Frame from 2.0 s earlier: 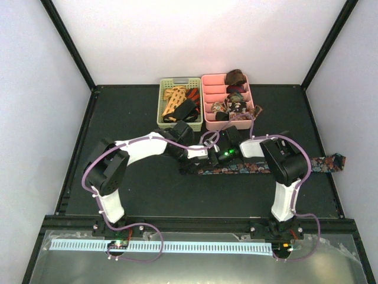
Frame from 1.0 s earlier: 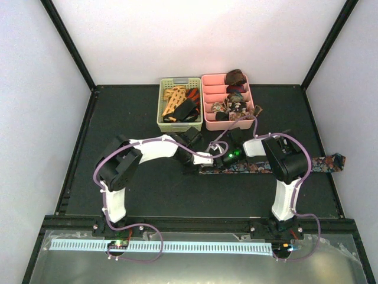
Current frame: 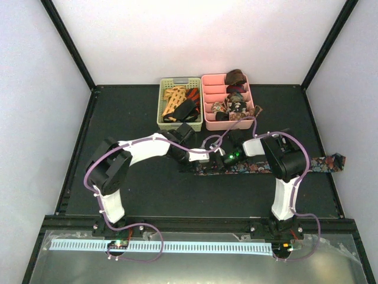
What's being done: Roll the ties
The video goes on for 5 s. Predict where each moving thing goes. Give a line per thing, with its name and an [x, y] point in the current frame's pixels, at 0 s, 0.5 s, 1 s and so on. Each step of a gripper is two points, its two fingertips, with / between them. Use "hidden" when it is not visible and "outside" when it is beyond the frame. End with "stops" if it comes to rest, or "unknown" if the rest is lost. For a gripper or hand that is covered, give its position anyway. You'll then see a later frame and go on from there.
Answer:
left gripper: [197, 173]/[197, 165] [201, 173]/[201, 165] [205, 173]/[205, 165] [208, 172]/[208, 164] [210, 172]/[210, 164] [208, 172]/[208, 164] [206, 173]/[205, 163] [205, 174]/[203, 162] [208, 173]/[206, 162] stops
right gripper: [210, 170]/[208, 166] [210, 170]/[208, 166] [210, 170]/[208, 166] [218, 167]/[215, 163] [215, 167]/[213, 164] [215, 168]/[213, 165] [215, 168]/[213, 165] [215, 169]/[213, 165] [216, 167]/[214, 164] [218, 166]/[216, 162] [219, 166]/[217, 163]

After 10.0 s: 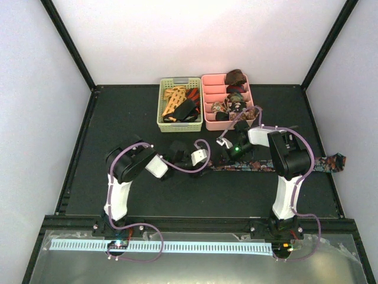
left gripper: [214, 171]/[212, 161] [215, 170]/[214, 162] [215, 170]/[214, 162] [214, 171]/[213, 161] [213, 171]/[211, 160] [213, 171]/[211, 159] [215, 170]/[212, 158] [220, 169]/[217, 158] [222, 169]/[221, 161] [218, 170]/[218, 163] [217, 171]/[216, 161]

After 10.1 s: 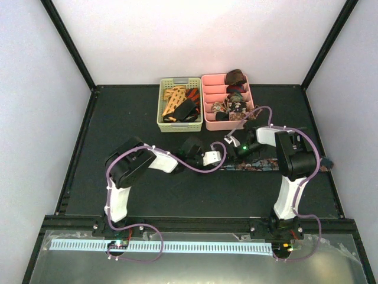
dark floral tie: [276, 164] [275, 164] [273, 164] [272, 164] [270, 164] [269, 163] [269, 163] [269, 163] [270, 163] [267, 163] [266, 163]
left gripper: [223, 170]/[221, 162] [219, 170]/[218, 161] [216, 171]/[214, 160] [215, 171]/[213, 160] [216, 170]/[215, 161] [217, 169]/[216, 162] [216, 170]/[215, 161] [213, 171]/[211, 159] [219, 170]/[218, 161] [217, 168]/[216, 160] [216, 168]/[216, 160]

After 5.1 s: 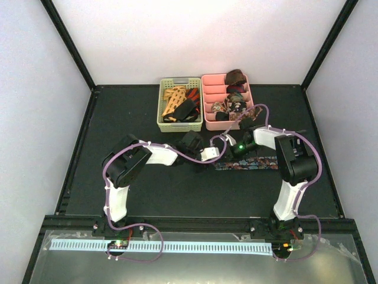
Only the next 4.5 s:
left gripper: [216, 167]/[216, 160] [213, 166]/[211, 156] [214, 159]/[210, 152] [214, 166]/[211, 156] [214, 171]/[212, 160] stops
right gripper: [224, 163]/[221, 159] [226, 164]/[224, 161] [227, 164]/[225, 161] [224, 165]/[222, 161] [226, 162]/[224, 158] [232, 157]/[229, 152] [233, 147]/[232, 142] [229, 163]/[226, 157] [226, 164]/[224, 160] [225, 165]/[223, 161]

